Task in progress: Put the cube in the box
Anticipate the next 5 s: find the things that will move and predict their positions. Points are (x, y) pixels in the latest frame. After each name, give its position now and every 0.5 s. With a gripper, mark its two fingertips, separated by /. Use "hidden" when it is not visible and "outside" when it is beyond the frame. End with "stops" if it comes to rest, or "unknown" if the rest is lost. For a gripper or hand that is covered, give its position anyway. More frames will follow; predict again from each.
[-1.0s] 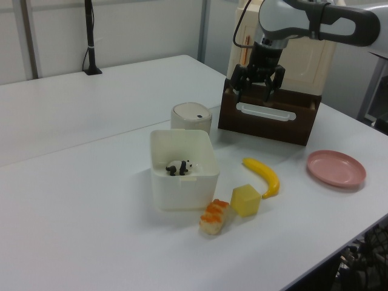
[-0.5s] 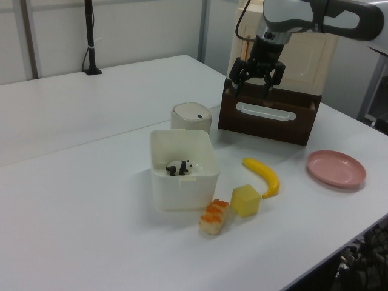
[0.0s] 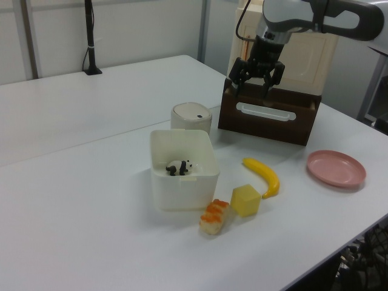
gripper: (261, 97)/(236, 96) (258, 102)/(238, 106) (247, 106)/(247, 118) (232, 127)/(243, 142) (234, 144)/(247, 161) (241, 159)/(255, 175) (241, 171)/(257, 187) (239, 178)/(255, 194) (239, 183)/(255, 198) (239, 189)/(253, 202) (241, 192)/(250, 200)

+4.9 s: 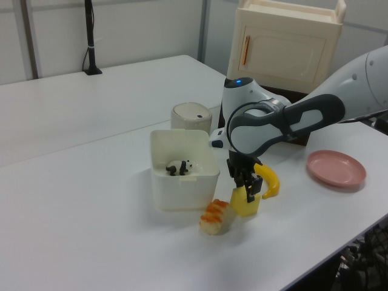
yellow cube: (245, 201) (242, 196) (244, 174) (232, 151) (205, 150) (181, 158) (179, 170) stops
gripper: (241, 192)/(250, 200) (239, 187)/(248, 196) (243, 166)/(252, 175) (232, 138)/(238, 149) (201, 127)/(202, 139) (190, 123)/(190, 144) (193, 122)/(188, 142) (227, 113)/(209, 125) (252, 103)/(228, 111) (268, 101)/(242, 105) (273, 100)/(247, 101)

